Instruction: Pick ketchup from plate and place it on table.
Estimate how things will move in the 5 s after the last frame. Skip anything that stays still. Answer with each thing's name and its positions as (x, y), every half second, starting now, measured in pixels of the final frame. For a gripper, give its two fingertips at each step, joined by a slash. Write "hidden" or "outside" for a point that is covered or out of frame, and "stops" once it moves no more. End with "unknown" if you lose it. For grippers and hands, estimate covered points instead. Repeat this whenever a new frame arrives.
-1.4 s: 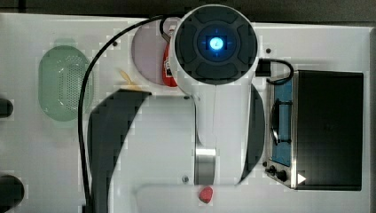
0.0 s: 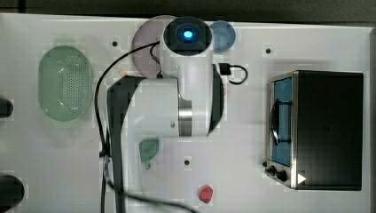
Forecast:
gripper: (197, 108)/(171, 89) (192, 91)/(165, 81) (197, 60)/(170, 56) (189, 60)/(164, 58) (187, 66)/(165, 64) (183, 61)/(165, 60) (181, 57)/(165, 56) (181, 58)/(164, 55) (203, 39)/(180, 34) (220, 88)/(197, 82) (215, 120)/(196, 115)

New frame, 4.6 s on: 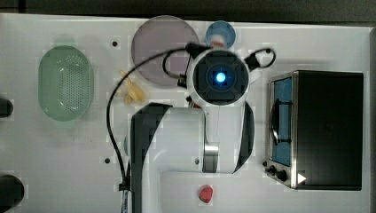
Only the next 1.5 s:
red ketchup bottle: (210, 76) hidden hidden (203, 121)
gripper: (219, 94)/(197, 88) (214, 122)/(196, 117) (211, 132)/(193, 127) (214, 131)/(190, 124)

